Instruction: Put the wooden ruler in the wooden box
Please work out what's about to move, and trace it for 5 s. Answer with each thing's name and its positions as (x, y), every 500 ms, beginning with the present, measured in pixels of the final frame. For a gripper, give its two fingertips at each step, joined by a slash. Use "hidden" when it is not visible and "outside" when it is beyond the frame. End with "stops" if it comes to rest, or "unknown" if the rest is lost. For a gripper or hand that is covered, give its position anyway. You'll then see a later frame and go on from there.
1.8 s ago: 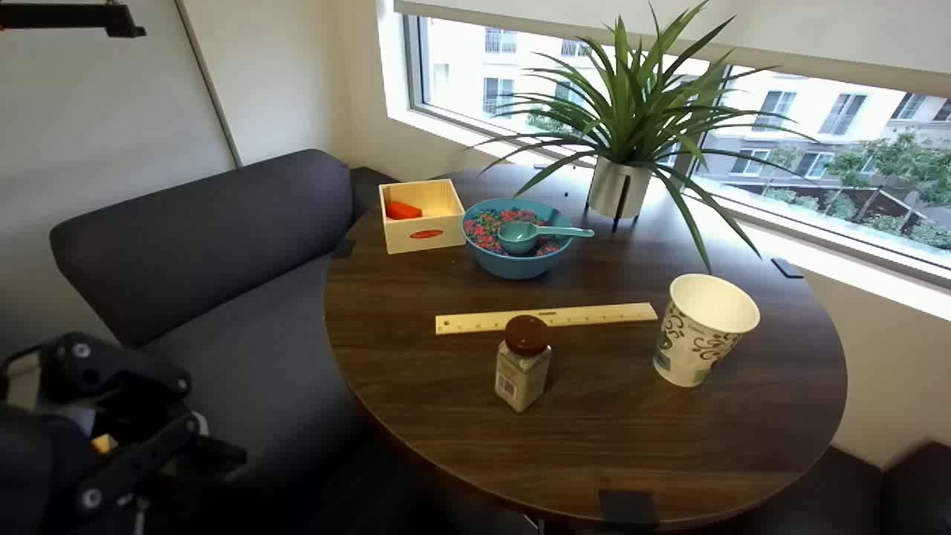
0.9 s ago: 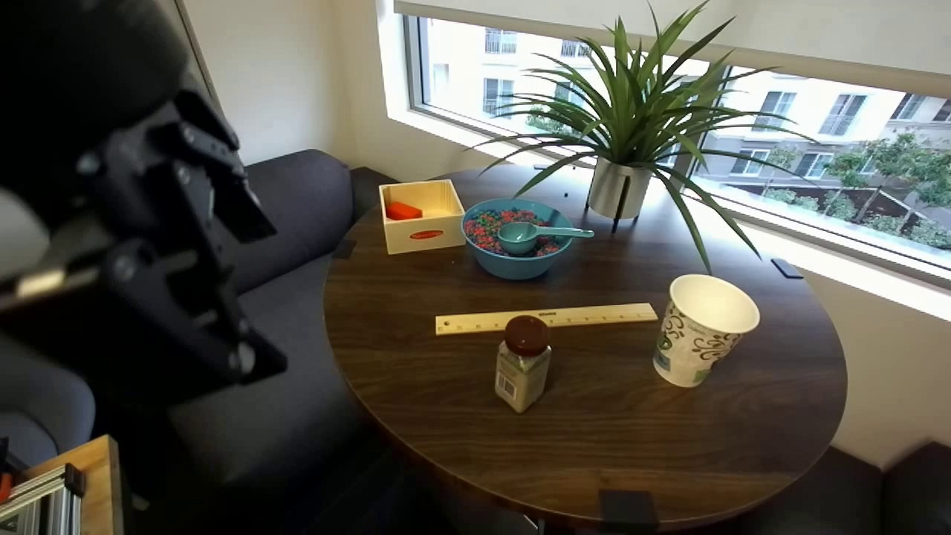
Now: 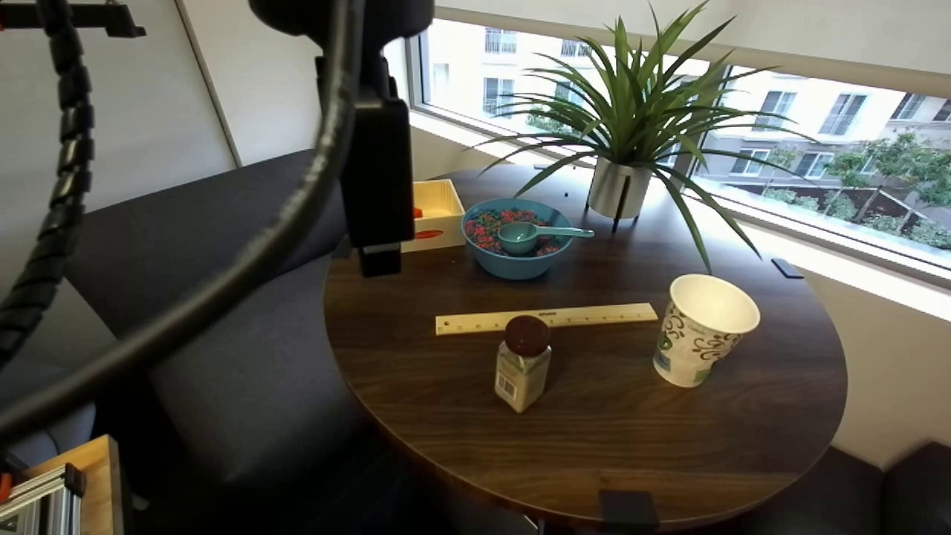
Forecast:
gripper: (381, 270)/(363, 185) (358, 247)/(351, 185) (377, 243)/(372, 189) (404, 288)/(402, 244) (418, 282)/(412, 236) (448, 306)/(434, 259) (443, 324)/(441, 278) (443, 323)/(443, 277) (464, 329)/(458, 283) (479, 345)/(472, 298) (482, 344)/(476, 309)

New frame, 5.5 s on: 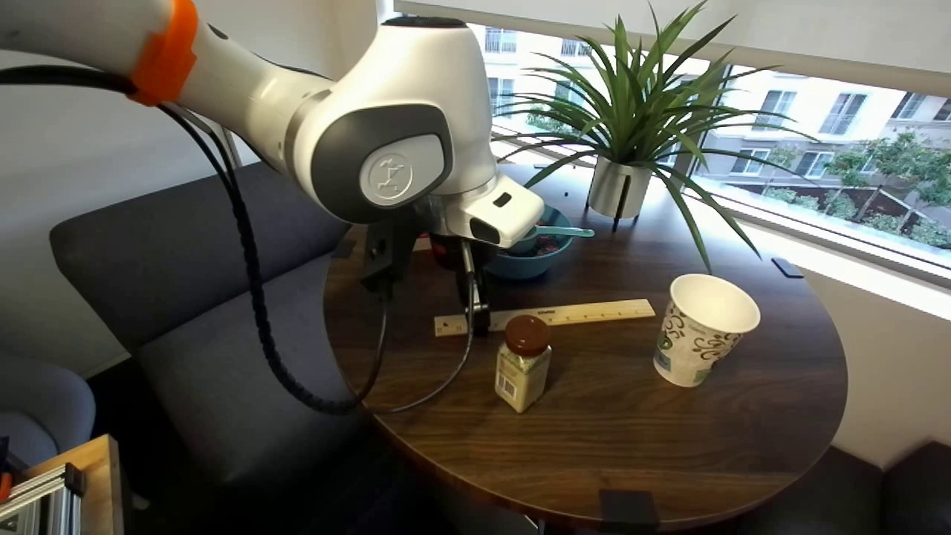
wooden ruler: (544, 317) (549, 255) (554, 193) (535, 119) (420, 50) (410, 43) (415, 62) (418, 86) (438, 106) (461, 126) (480, 143)
gripper: (481, 333)/(478, 315) (495, 319)/(490, 301) (505, 275)/(499, 256) (472, 170)/(458, 153) (359, 109)/(341, 99) (356, 107)/(338, 98) (353, 116)/(335, 108) (389, 132)/(373, 126) (417, 142)/(402, 136) (444, 160)/(429, 153) (457, 185)/(442, 178)

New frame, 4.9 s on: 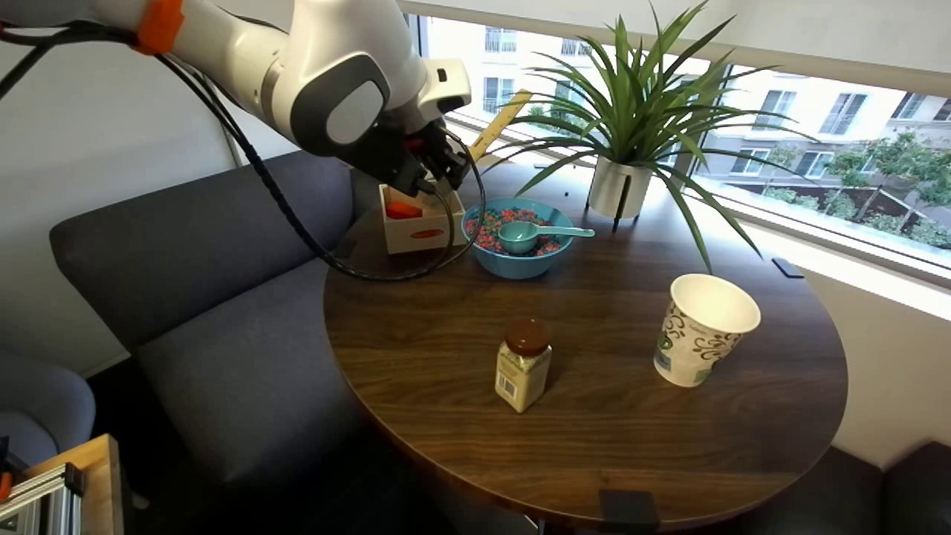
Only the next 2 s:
wooden ruler: (481, 143) (474, 148) (464, 156) (451, 170) (444, 180)
gripper: (457, 186)/(443, 179) (445, 182)/(430, 174) (444, 200)/(428, 192) (425, 204)/(409, 196) (426, 211)/(395, 195)

